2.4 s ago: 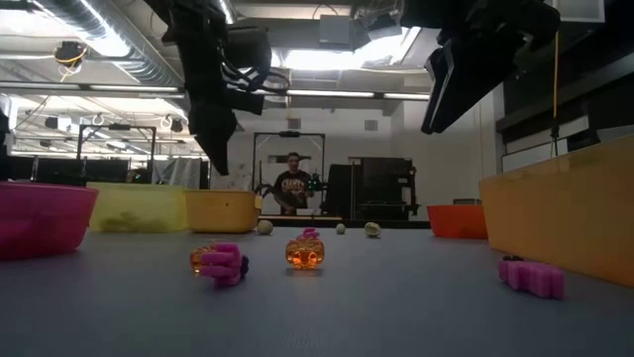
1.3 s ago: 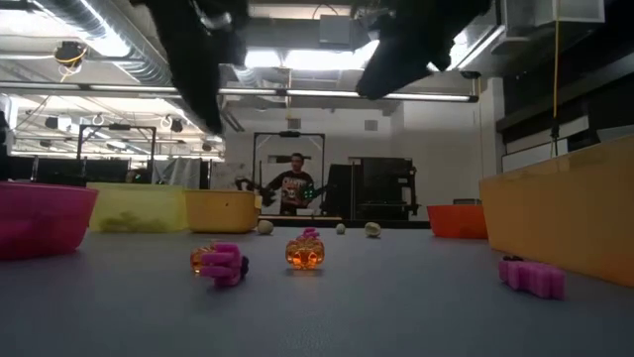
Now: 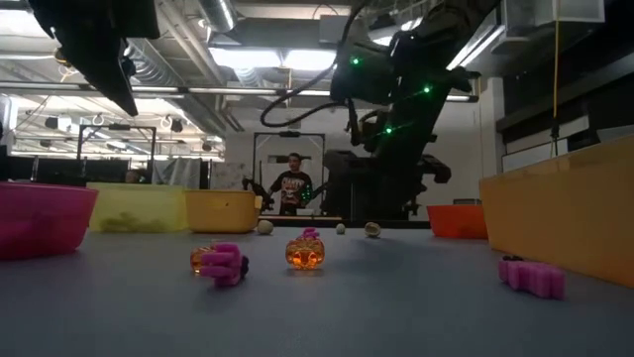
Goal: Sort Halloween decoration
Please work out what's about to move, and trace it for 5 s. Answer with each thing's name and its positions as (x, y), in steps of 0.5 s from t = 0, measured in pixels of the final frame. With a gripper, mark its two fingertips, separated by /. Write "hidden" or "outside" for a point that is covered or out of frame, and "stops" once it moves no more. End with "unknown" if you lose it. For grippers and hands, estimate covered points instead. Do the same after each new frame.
robot's left gripper: (136, 115)/(132, 110) (138, 115)/(134, 109) (138, 115)/(134, 109) (138, 114)/(134, 109) (149, 95)/(143, 88) (150, 87)/(143, 79) stops
robot's right gripper: (358, 220)/(379, 219) (362, 241)/(381, 238) (367, 241)/(375, 240) (297, 196)/(307, 199) (229, 111)/(238, 120) (181, 116)/(191, 122) (173, 140)/(182, 147) (170, 153)/(180, 160) (167, 153)/(184, 165) (161, 135)/(177, 148) (223, 119)/(238, 126)

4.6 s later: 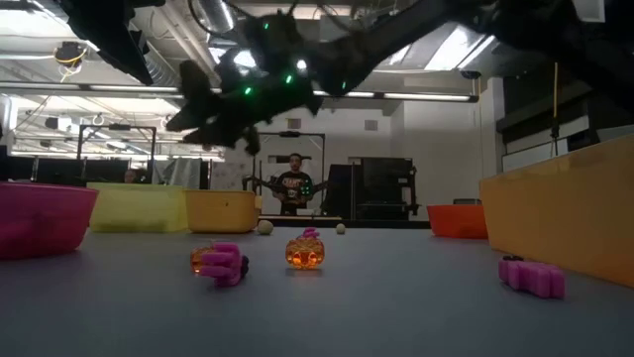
robot's right gripper: (169, 127)/(185, 140) (239, 125)/(253, 131) (268, 155)/(284, 153) (267, 219)/(282, 211) (256, 215)/(274, 212) (252, 211)/(272, 210) (253, 230)/(272, 228) (253, 238)/(273, 235) (255, 239)/(271, 237) (255, 240)/(268, 239) (258, 194)/(269, 196)

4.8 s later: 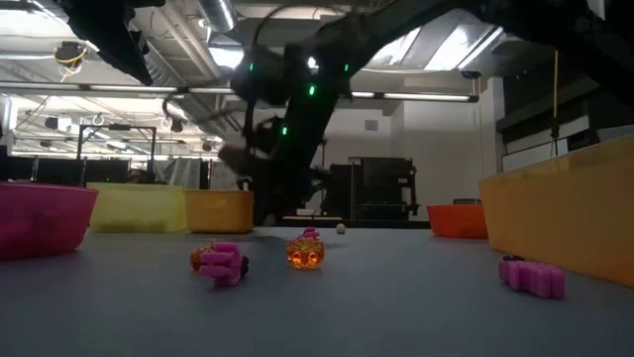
robot's left gripper: (151, 84)/(145, 74) (152, 83)/(145, 74) (152, 83)/(145, 74) (152, 83)/(145, 73) (152, 83)/(146, 74) (153, 82)/(146, 73) (188, 49)/(183, 34) (226, 30)/(224, 14) (310, 27)/(312, 11) (342, 109)/(349, 101) (366, 157)/(375, 153)
robot's right gripper: (258, 224)/(268, 225) (221, 149)/(233, 155) (162, 122)/(173, 131) (169, 143)/(179, 151) (169, 144)/(180, 153) (153, 132)/(172, 151) (186, 93)/(202, 112) (308, 54)/(322, 61) (393, 30)/(404, 30) (429, 31)/(435, 27) (469, 91)/(479, 85)

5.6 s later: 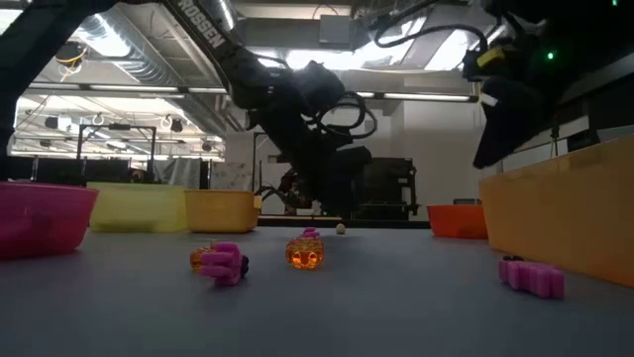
robot's left gripper: (346, 207)/(356, 208) (341, 230)/(351, 231) (335, 233)/(346, 234) (337, 234)/(344, 234) (339, 234)/(342, 235) (342, 229)/(345, 229) (324, 187)/(326, 187) (247, 166)/(247, 166) (224, 171)/(224, 172) (222, 170)/(220, 173) (254, 163)/(253, 166)
robot's right gripper: (476, 166)/(486, 164) (472, 180)/(482, 180) stops

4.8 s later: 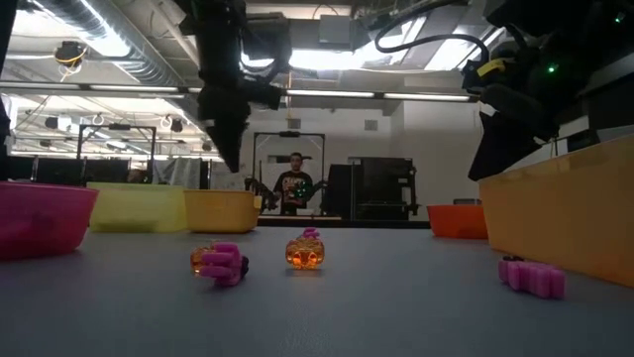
pink toy figure: (310, 238) (310, 238) (310, 238) (310, 238) (311, 238) (314, 238) (317, 239) (318, 240) (316, 240) (221, 214) (101, 182)
robot's left gripper: (237, 168)/(235, 171) (308, 134)/(302, 129) (326, 106)/(313, 102) (325, 136)/(310, 135) (327, 198)/(311, 200) (321, 247)/(305, 253) (319, 249)/(307, 253) (317, 250)/(309, 253) (315, 249)/(311, 251) (317, 212)/(314, 212) (196, 150)/(189, 146)
robot's right gripper: (471, 179)/(481, 179) (471, 179)/(481, 179) (471, 179)/(481, 179) (467, 177)/(478, 178) (462, 173)/(473, 175) (461, 173)/(472, 175) stops

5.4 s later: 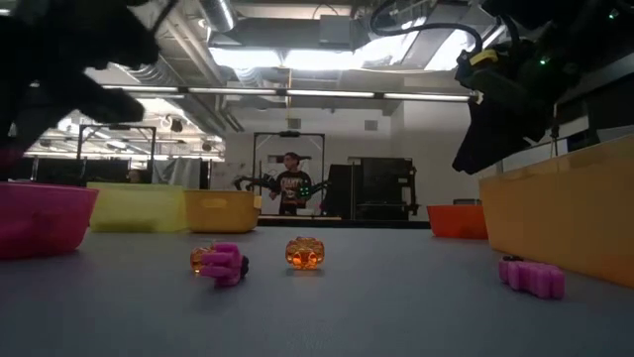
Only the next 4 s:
robot's left gripper: (8, 158)/outside (14, 168)/outside (9, 157)/outside (19, 121)/outside (35, 124)/outside stops
robot's right gripper: (455, 169)/(467, 173) (453, 167)/(464, 173) (405, 104)/(416, 130) outside/(365, 24) outside outside/(205, 52) (261, 127)/(275, 144) (289, 193)/(297, 196) (281, 226)/(291, 223)

